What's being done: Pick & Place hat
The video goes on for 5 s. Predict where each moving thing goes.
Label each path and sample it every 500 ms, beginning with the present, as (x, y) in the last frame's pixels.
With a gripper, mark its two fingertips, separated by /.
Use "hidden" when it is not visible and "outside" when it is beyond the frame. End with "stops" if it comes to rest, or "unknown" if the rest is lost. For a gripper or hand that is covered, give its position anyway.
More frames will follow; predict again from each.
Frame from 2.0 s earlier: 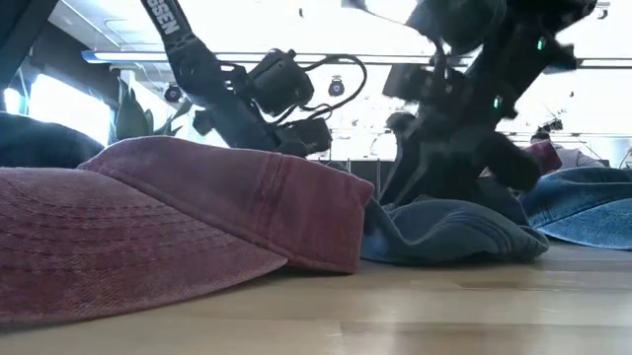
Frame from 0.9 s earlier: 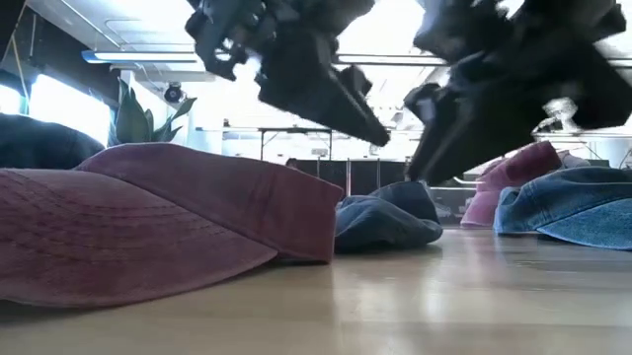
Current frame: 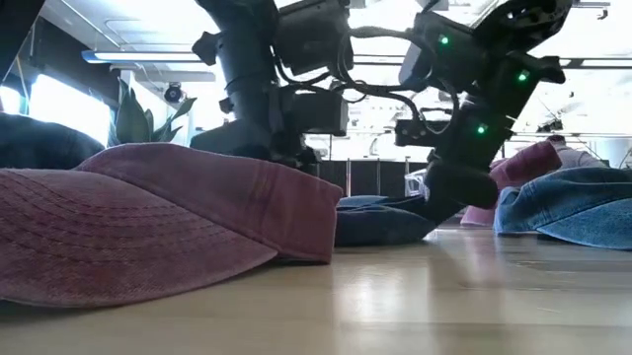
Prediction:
blue denim cap: (344, 217) (348, 217) (358, 216) (360, 214) (342, 213) (339, 212) (341, 212) (346, 206) (354, 205) (361, 206) (370, 205)
robot's left gripper: (294, 240)/(282, 245) (303, 179)/(289, 183) (336, 210)/(329, 210) (341, 242)/(335, 243) (356, 213)/(359, 213) (340, 236)/(342, 238) (342, 232)/(344, 237) (355, 151)/(351, 165) (346, 188)/(340, 208) (342, 215)/(340, 218) (364, 201)/(363, 201)
robot's right gripper: (430, 229)/(430, 228) (447, 193)/(442, 190) (394, 248)/(384, 236) (417, 217)/(411, 216) (424, 209)/(397, 199) (417, 216)/(397, 198) (408, 230)/(400, 223) (390, 192)/(390, 192) (398, 176)/(398, 176) (411, 180)/(406, 178) (447, 185)/(421, 162)

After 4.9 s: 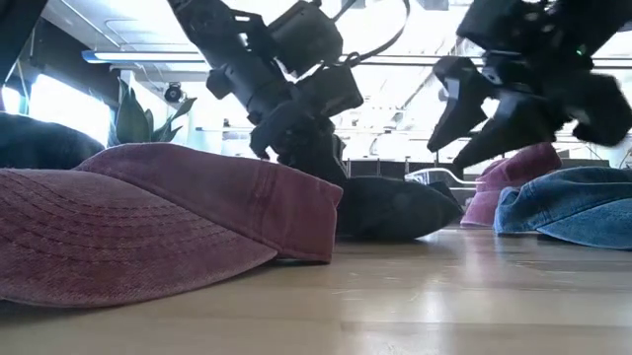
blue denim cap: (367, 206) (379, 206) (388, 213) (402, 207) (407, 203) (410, 198) (412, 196) (415, 200) (409, 208) (396, 211) (386, 208)
robot's left gripper: (360, 206)/(359, 206) (368, 197)/(368, 197) (353, 183)/(347, 184) (347, 237)/(345, 241) (340, 177)/(338, 182) (391, 173)/(386, 182) (387, 166)/(388, 187) (360, 208)/(352, 226) (323, 222)/(322, 225) (318, 212)/(318, 212) (320, 212)/(320, 212)
robot's right gripper: (454, 169)/(430, 153) (409, 213)/(396, 193) (419, 241)/(415, 238) (450, 211)/(445, 209) (473, 201)/(469, 201) (446, 177)/(444, 176) (448, 183)/(446, 183) (451, 184)/(447, 183) (507, 204)/(467, 195) (510, 233)/(481, 217) (491, 201)/(454, 181)

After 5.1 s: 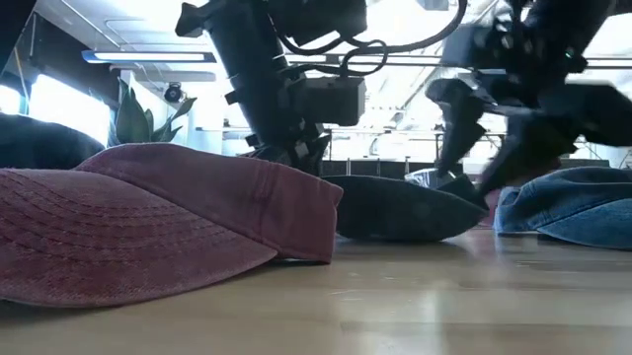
blue denim cap: (385, 207) (393, 200) (393, 182) (448, 94) (539, 44) hidden hidden hidden hidden hidden hidden
robot's left gripper: (322, 212)/(322, 212) (347, 209)/(347, 210) (311, 183)/(305, 189) (304, 175)/(299, 184) (308, 188)/(311, 198) (310, 190)/(313, 200) (312, 193)/(314, 203) (313, 192)/(316, 202) (322, 188)/(324, 197) (305, 182)/(306, 189) (105, 170)/(82, 171)
robot's right gripper: (476, 196)/(439, 177) (439, 216)/(427, 211) (434, 160)/(433, 160) (481, 45)/(480, 45) outside outside outside outside (627, 22)/(614, 38) (463, 107)/(457, 116) (468, 151)/(455, 161)

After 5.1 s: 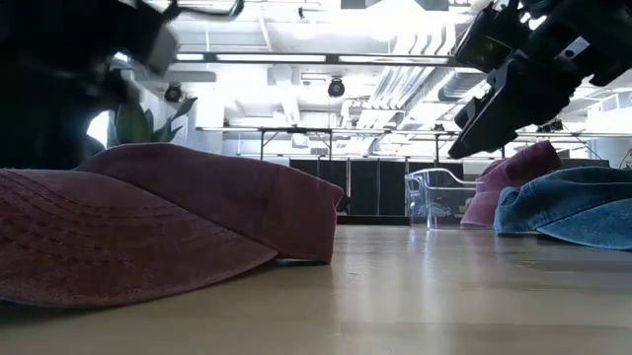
maroon cap: (154, 223) (369, 217) (444, 215) (441, 215) (381, 193) (320, 166) (346, 169) (348, 167) (342, 139) (351, 149) (360, 197)
robot's left gripper: (62, 186)/(33, 188) (273, 107)/(271, 109) (291, 166)/(290, 172) (290, 95)/(292, 101) outside outside/(235, 7) (249, 111)/(242, 142) (275, 169)/(278, 186) (265, 146)/(264, 147) (257, 150)/(257, 150) (291, 179)/(283, 170)
robot's right gripper: (466, 145)/(453, 155) (472, 138)/(456, 149) (626, 125)/(508, 152) (525, 186)/(516, 187) (348, 72)/(347, 72) (354, 107)/(353, 108) (368, 104)/(368, 105) (367, 97)/(367, 97) (396, 81)/(382, 104) (447, 39)/(432, 62) (451, 50)/(438, 70)

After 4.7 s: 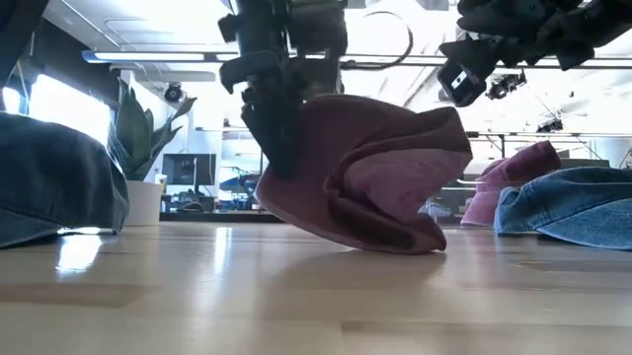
maroon cap: (363, 177) (357, 214) (358, 214) (341, 214) (309, 214) (310, 212) (322, 214) (322, 213) (325, 217) (340, 215) (344, 215)
robot's left gripper: (286, 180)/(285, 179) (297, 165)/(291, 164) (368, 144)/(365, 151) (268, 147)/(270, 174) (282, 154)/(288, 178) (325, 226)/(322, 243) (331, 205)/(336, 211) (336, 227)/(338, 225) (282, 189)/(289, 200) (291, 159)/(292, 177) (299, 189)/(279, 219)
robot's right gripper: (457, 25)/(441, 47) (447, 64)/(436, 82) (442, 125)/(438, 135) (428, 145)/(425, 151) (372, 161)/(372, 162) (417, 142)/(416, 143) (404, 130)/(403, 130) (414, 89)/(413, 89) (393, 155)/(393, 156) (427, 152)/(427, 152) (385, 156)/(385, 156)

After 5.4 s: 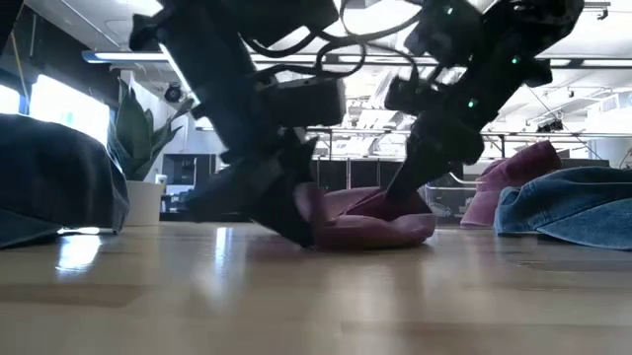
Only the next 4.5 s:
maroon cap: (341, 217) (318, 207) (339, 193) (338, 188) (341, 183) (338, 183) (330, 186) (325, 189) (329, 190) (333, 190)
robot's left gripper: (320, 218)/(308, 245) (323, 207)/(322, 209) (344, 179)/(343, 184) (339, 164)/(338, 169) (341, 162)/(339, 168) (337, 163)/(336, 168) (345, 167)/(343, 173) (342, 171)/(340, 176) stops
robot's right gripper: (389, 199)/(389, 199) (406, 203)/(406, 203) (363, 190)/(363, 190) (414, 218)/(414, 218) (386, 222)/(386, 222) (420, 187)/(420, 187) (373, 206)/(373, 206) (399, 172)/(399, 172) (478, 241)/(438, 221) (425, 247)/(406, 232)

